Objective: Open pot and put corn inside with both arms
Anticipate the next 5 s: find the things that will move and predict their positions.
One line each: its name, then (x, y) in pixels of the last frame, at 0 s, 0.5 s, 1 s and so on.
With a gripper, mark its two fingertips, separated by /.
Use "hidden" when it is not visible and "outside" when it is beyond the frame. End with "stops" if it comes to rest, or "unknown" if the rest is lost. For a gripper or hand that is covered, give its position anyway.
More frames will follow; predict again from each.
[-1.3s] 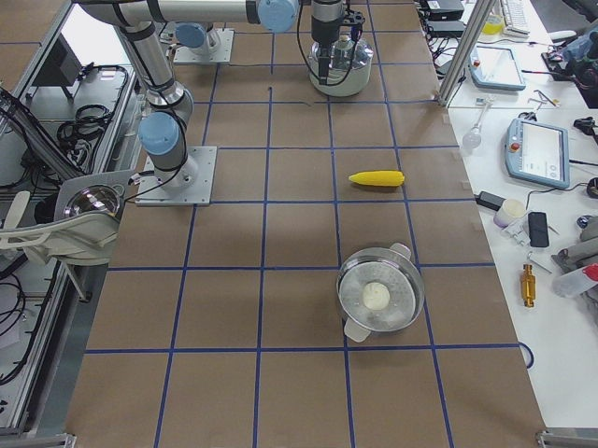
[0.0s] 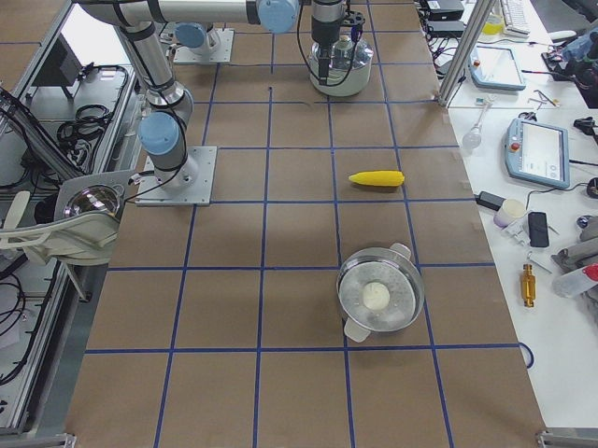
glass pot lid: (341, 51) (341, 51) (341, 51) (341, 51) (341, 51) (341, 51) (341, 51) (341, 51) (341, 49) (343, 39) (344, 29)
right gripper: (322, 82)/(322, 72) (322, 82)/(322, 72) (322, 82)/(322, 72) (322, 82)/(322, 72) (322, 83)/(323, 73) (322, 85)/(323, 75) (330, 105)/(331, 94) (349, 136)/(350, 124) (371, 165)/(371, 153) (374, 175)/(374, 163) (377, 184)/(376, 172)

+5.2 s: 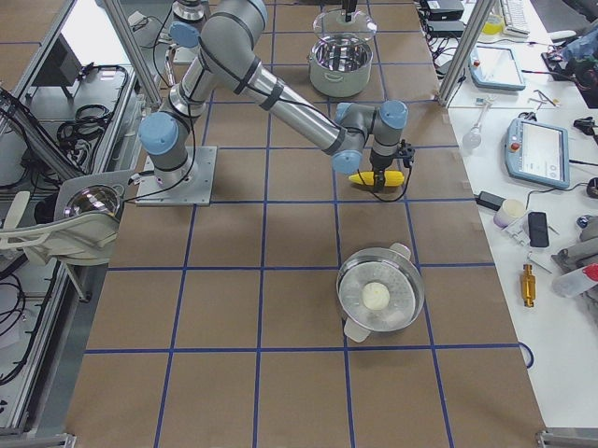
yellow corn cob: (377, 178) (380, 147) (382, 115) (365, 60) (357, 59) (350, 62) (343, 65) stops
glass pot lid: (345, 25) (340, 18) (335, 12) (324, 22) (323, 24) (323, 25) stops
left gripper: (348, 21)/(348, 16) (342, 13)/(342, 9) (337, 6)/(337, 2) (326, 17)/(326, 13) (325, 19)/(325, 15) (325, 21)/(325, 17) stops
right gripper: (378, 188)/(377, 175) (380, 155)/(379, 144) (381, 121)/(380, 111) (364, 65)/(363, 56) (358, 58)/(357, 49) (354, 54)/(352, 45) (349, 50)/(347, 41) (346, 64)/(345, 54) (344, 80)/(344, 70) (335, 84)/(335, 74) (323, 80)/(323, 70)

